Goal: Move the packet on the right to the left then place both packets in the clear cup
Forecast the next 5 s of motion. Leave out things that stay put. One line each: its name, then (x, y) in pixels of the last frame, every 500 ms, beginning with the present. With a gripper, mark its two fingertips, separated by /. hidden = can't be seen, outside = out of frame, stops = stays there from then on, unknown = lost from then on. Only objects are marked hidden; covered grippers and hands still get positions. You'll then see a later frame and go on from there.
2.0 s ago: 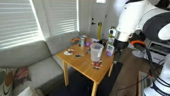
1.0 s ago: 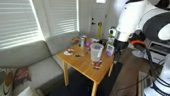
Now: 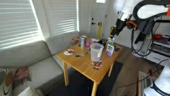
green and white pouch: (110, 42) (110, 42) (110, 42) (110, 42) (110, 42) (110, 42) (110, 40) (111, 40) (113, 43) (115, 47) (115, 48)
gripper: (117, 35)/(111, 38) (117, 34)/(112, 37) (116, 34)/(111, 37) (115, 34)/(112, 37) (113, 36)/(110, 38) (111, 38)/(109, 39) (109, 36)/(109, 37) (112, 35)/(111, 36) (113, 39)/(112, 39) (114, 42)/(113, 42) (114, 43)/(113, 44)

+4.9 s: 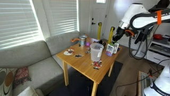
gripper: (114, 43)/(113, 43) (114, 44)/(113, 44) (114, 44)/(113, 45) (115, 44)/(112, 45) (117, 42)/(111, 44) (118, 41)/(112, 42) (117, 40)/(112, 41) (116, 41)/(111, 42) (116, 42)/(111, 42) (115, 42)/(110, 43) (115, 43)/(110, 43)

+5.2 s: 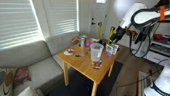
green and white pouch: (114, 49) (114, 49) (114, 49) (114, 49) (113, 49) (113, 49) (111, 49) (111, 46) (110, 43) (109, 34) (105, 36)
purple and white pouch: (109, 50) (109, 50) (109, 50) (109, 50) (109, 50) (110, 50) (109, 50) (109, 47) (108, 43) (107, 35) (103, 37)
gripper: (115, 43)/(110, 44) (115, 43)/(110, 44) (115, 43)/(110, 44) (114, 44)/(109, 45) (114, 45)/(109, 46) (113, 46)/(108, 47) (110, 46)/(109, 47) (109, 45)/(109, 45) (110, 40)/(109, 40) (108, 31)/(107, 31) (102, 31)/(101, 31)

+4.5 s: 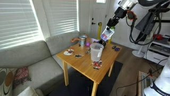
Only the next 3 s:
green and white pouch: (109, 34) (105, 37) (101, 39) (97, 42) (98, 43) (97, 46) (96, 52)
purple and white pouch: (107, 34) (103, 37) (99, 40) (96, 43) (96, 44) (96, 47) (95, 54)
gripper: (108, 30)/(107, 30) (101, 32)/(101, 32) (97, 36)/(97, 36) (96, 39)/(96, 39) (96, 40)/(96, 40) (97, 40)/(96, 40) (98, 37)/(95, 37)

